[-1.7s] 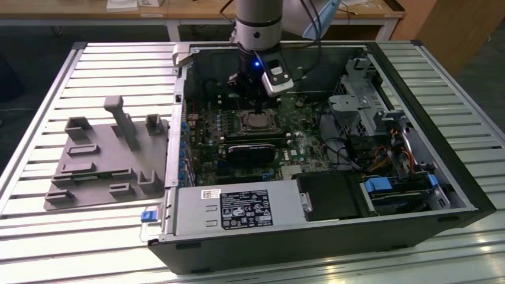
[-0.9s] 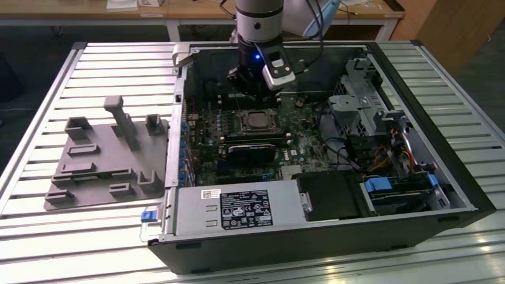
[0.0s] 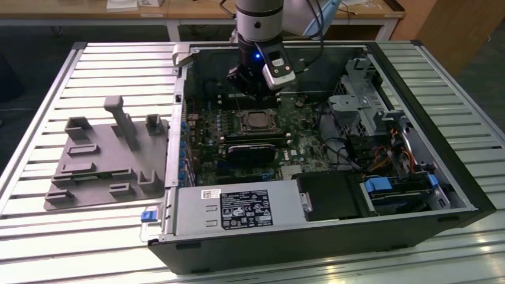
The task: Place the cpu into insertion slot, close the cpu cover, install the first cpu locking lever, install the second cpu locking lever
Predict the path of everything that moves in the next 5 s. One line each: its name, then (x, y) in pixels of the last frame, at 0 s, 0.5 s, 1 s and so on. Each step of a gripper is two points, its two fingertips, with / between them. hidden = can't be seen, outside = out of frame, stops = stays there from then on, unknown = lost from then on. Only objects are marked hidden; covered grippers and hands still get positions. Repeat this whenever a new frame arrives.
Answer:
gripper: (259, 109)/(259, 109) (259, 109)/(259, 109) (258, 109)/(258, 109) (255, 109)/(255, 109) (251, 110)/(251, 110) (246, 110)/(246, 110) (241, 110)/(241, 110) (237, 110)/(237, 110) (234, 110)/(234, 109) (232, 107)/(232, 107) (230, 103)/(230, 103)

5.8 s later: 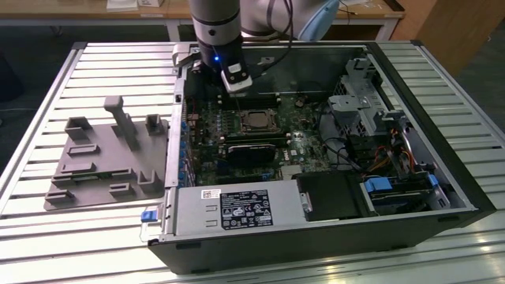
metal cpu locking lever: (237, 101) (237, 101) (237, 101) (238, 101) (241, 100) (244, 100) (247, 102) (250, 103) stops
gripper: (229, 98)/(229, 98) (229, 96)/(229, 96) (229, 96)/(229, 96) (233, 95)/(233, 95) (238, 95)/(238, 95) (243, 95)/(243, 95) (245, 95)/(245, 95) (245, 95)/(245, 95) (246, 95)/(246, 95) (249, 96)/(249, 96) (251, 96)/(251, 96)

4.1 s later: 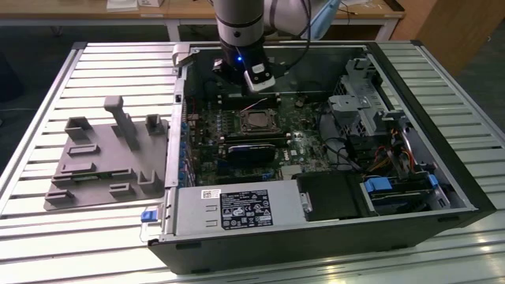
gripper: (247, 95)/(247, 95) (249, 96)/(249, 96) (251, 96)/(251, 96) (252, 98)/(252, 98) (253, 100)/(253, 100) (253, 101)/(253, 101) (255, 102)/(255, 102) (257, 102)/(257, 102) stops

